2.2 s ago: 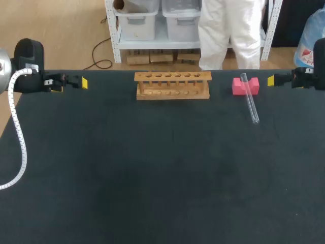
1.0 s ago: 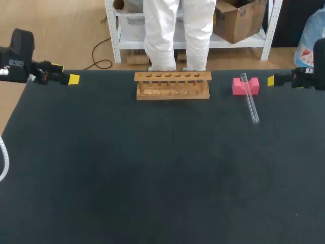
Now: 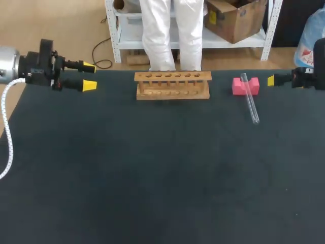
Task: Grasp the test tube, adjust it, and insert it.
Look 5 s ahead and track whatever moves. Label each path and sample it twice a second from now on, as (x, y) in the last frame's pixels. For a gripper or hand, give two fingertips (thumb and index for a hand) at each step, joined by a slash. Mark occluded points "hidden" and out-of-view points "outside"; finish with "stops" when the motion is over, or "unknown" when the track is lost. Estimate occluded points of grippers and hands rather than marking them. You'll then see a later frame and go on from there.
robot's right gripper: (269, 83)/(292, 84) (269, 83)/(292, 84) (269, 83)/(292, 84) (268, 84)/(292, 82) (258, 84)/(283, 80) (254, 91)/(280, 86) (246, 96)/(272, 90) (238, 101)/(263, 96) (239, 104)/(264, 100) (246, 104)/(258, 102) (249, 103)/(255, 102)

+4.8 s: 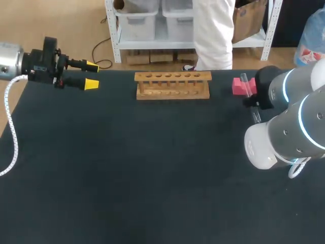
clear glass test tube: (251, 98) (252, 97) (244, 89) (232, 83) (208, 82) (199, 82) (194, 83) (192, 84) (192, 85) (193, 85) (195, 83)
robot's right gripper: (248, 103)/(257, 101) (250, 101)/(256, 100) (250, 95)/(257, 95) (229, 88)/(236, 87) (202, 86)/(208, 85) (197, 87)/(203, 86) (191, 87)/(197, 87) (190, 90)/(196, 89) (189, 92)/(195, 92) (190, 92)/(196, 92) (191, 91)/(197, 91)

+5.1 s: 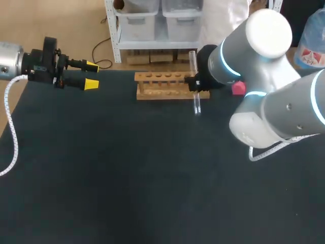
clear glass test tube: (195, 83) (202, 79) (207, 75) (209, 75) (210, 74) (210, 74) (210, 74) (210, 75) (209, 76) (210, 75) (202, 76)
human hand: outside outside outside outside outside outside outside (210, 55)/(211, 89) (210, 59)/(220, 85) outside outside
robot's right gripper: (192, 90)/(198, 90) (199, 85)/(205, 85) (204, 83)/(211, 83) (205, 81)/(212, 81) (206, 82)/(213, 82) (206, 82)/(213, 82) (206, 82)/(213, 82) (206, 82)/(213, 82) (206, 82)/(213, 82) (206, 82)/(213, 82) (198, 80)/(205, 80)

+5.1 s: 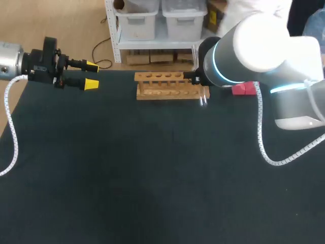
clear glass test tube: (200, 76) (192, 80) (190, 83) (189, 85) (187, 86) (185, 79) (187, 66) (190, 52) (191, 44) (191, 40) (190, 39)
robot's right gripper: (196, 82)/(203, 82) (190, 86)/(196, 86) (188, 89)/(194, 89) (186, 92)/(192, 92) (185, 94)/(191, 93) (181, 89)/(187, 89) (189, 68)/(195, 68) (188, 57)/(194, 56) (187, 48)/(193, 48) stops

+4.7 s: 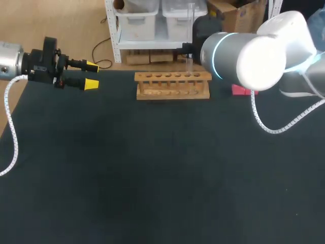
clear glass test tube: (190, 39) (190, 40) (190, 41) (189, 42) (188, 43) (188, 42) (188, 43) (189, 46) (189, 51) (189, 56) (188, 61)
robot's right gripper: (186, 46)/(192, 46) (186, 46)/(192, 46) (185, 46)/(192, 46) (185, 52)/(191, 51) (184, 51)/(191, 50) (185, 48)/(192, 47) (185, 48)/(192, 48) (185, 50)/(191, 50) (185, 56)/(191, 56) (184, 61)/(191, 61) (184, 66)/(190, 66)

